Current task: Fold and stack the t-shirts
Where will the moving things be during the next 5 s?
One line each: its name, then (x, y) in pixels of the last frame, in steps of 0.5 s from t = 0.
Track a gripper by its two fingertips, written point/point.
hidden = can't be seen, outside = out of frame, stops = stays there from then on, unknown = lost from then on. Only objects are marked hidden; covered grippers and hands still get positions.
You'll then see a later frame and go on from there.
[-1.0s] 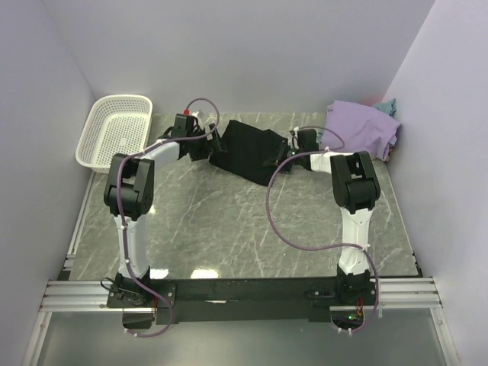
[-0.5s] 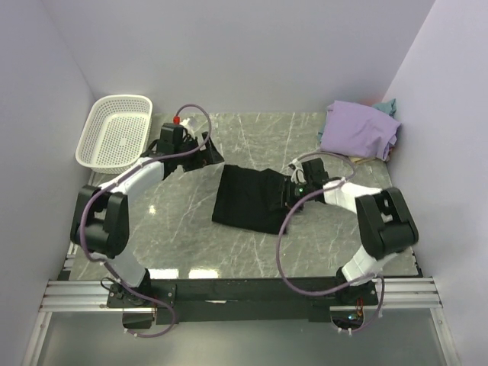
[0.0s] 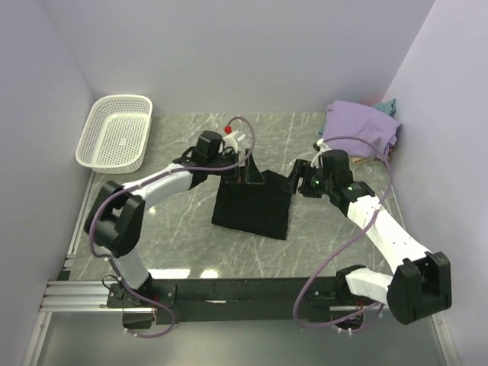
robot's left gripper: (249, 181)/(264, 181) (243, 184)/(261, 183) (225, 178)/(245, 176) (219, 176)/(241, 176) (224, 170)/(247, 172) (220, 172)/(243, 175) (212, 171)/(236, 173) (199, 168)/(223, 168) (194, 190)/(219, 190) (186, 194)/(210, 193) (191, 172)/(218, 168)
robot's right gripper: (282, 186)/(297, 189) (274, 195)/(288, 199) (281, 197)/(296, 202) (296, 189)/(314, 192) (289, 186)/(308, 188) (289, 186)/(308, 188) (295, 179)/(316, 182) (293, 181)/(314, 185) (289, 185)/(309, 189) (286, 189)/(306, 192) (286, 195)/(303, 201)

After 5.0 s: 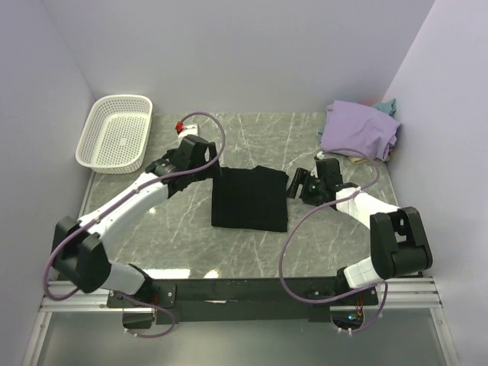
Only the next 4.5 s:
black folded t-shirt: (250, 198) (250, 198) (250, 198) (250, 198) (238, 193) (255, 152) (315, 125) (339, 125) (342, 126) (346, 127)
robot's left gripper: (190, 173)/(217, 168) (195, 161)/(221, 157) (189, 150)/(216, 146) (188, 151)/(215, 148) (187, 155)/(214, 152) (189, 156)/(215, 153) (201, 157)/(226, 156) (204, 159)/(228, 158) (208, 160)/(233, 159) (203, 157)/(228, 154)
robot's right gripper: (286, 194)/(303, 200) (291, 193)/(308, 199) (288, 195)/(304, 202) (276, 193)/(289, 200) (242, 204)/(243, 204) (253, 156)/(254, 157) (334, 103)/(336, 104) (359, 128)/(360, 129) (357, 127)/(374, 142) (323, 107)/(346, 118)

